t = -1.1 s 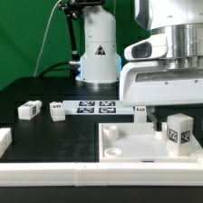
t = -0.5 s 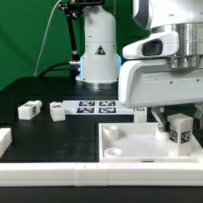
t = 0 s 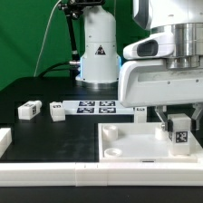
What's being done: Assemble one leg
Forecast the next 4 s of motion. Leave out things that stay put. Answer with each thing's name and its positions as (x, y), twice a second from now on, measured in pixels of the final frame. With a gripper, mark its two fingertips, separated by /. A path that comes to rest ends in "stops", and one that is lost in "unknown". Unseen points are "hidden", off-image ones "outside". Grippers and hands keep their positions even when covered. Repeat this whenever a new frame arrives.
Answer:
white tagged table leg: (179, 135) (179, 135) (178, 135) (178, 135) (178, 135) (178, 135) (178, 135) (178, 135) (167, 135)
white square tabletop: (146, 144) (146, 143) (145, 143) (145, 143) (145, 143) (145, 143) (145, 143) (146, 143) (136, 142)
gripper: (172, 130)/(189, 129) (168, 129)/(185, 130) (169, 128)/(181, 131) (165, 127)/(186, 131) (159, 128)/(197, 130) (158, 130)/(195, 129) (165, 130)/(186, 129) (169, 129)/(186, 129) (162, 128)/(179, 131)

